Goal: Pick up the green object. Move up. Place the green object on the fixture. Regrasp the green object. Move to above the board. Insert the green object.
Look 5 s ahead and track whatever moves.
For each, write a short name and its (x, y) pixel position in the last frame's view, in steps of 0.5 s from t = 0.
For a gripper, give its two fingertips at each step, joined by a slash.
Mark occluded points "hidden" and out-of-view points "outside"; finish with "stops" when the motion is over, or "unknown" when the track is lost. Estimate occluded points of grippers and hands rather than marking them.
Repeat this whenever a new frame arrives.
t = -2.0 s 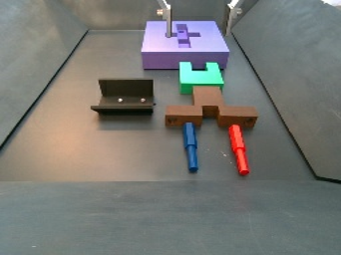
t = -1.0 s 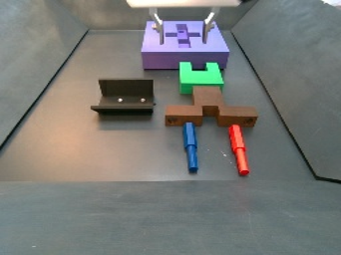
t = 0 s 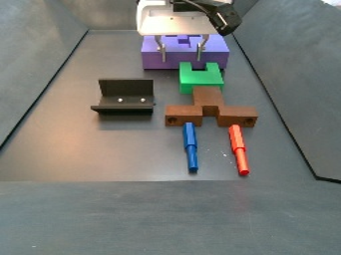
green U-shaped block: (201, 78) (201, 78) (201, 77) (201, 77) (199, 75) (199, 76) (200, 62) (198, 57) (186, 54) (167, 46) (153, 49)
gripper: (164, 59)/(195, 59) (165, 67)/(196, 66) (167, 70)/(197, 70) (176, 69)/(190, 69) (175, 66)/(189, 66) (175, 67)/(188, 67) (175, 50)/(189, 50) (173, 46)/(188, 47) (161, 40)/(177, 42) (142, 29)/(159, 31) (127, 30)/(144, 31)

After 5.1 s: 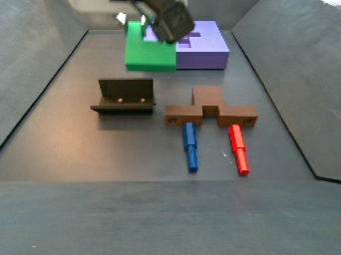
green U-shaped block: (151, 49) (139, 78) (129, 80) (120, 83) stops
gripper: (124, 34)/(141, 35) (113, 58)/(130, 59) (104, 59)/(121, 60) (93, 61)/(111, 63) (80, 64)/(119, 68) (76, 68)/(115, 70) (75, 61)/(114, 61) (76, 59)/(115, 59) (80, 55)/(120, 55) (81, 62)/(121, 63) (80, 70)/(118, 71)

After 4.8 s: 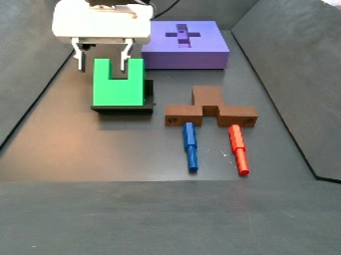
green U-shaped block: (118, 84) (118, 84) (117, 84) (116, 84) (110, 72) (94, 4) hidden hidden hidden hidden hidden
gripper: (82, 70)/(120, 71) (91, 70)/(108, 70) (91, 70)/(108, 70) (91, 70)/(108, 71) (84, 54)/(102, 55) outside outside outside outside outside outside

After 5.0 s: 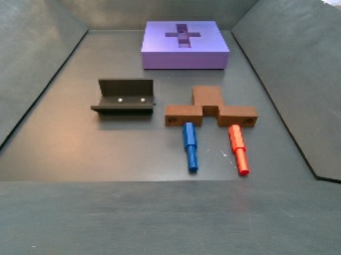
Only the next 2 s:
green U-shaped block: hidden (182, 4) (182, 13) (184, 17) (185, 19)
gripper: outside outside outside (162, 5)/(175, 5) (164, 9)/(177, 9)

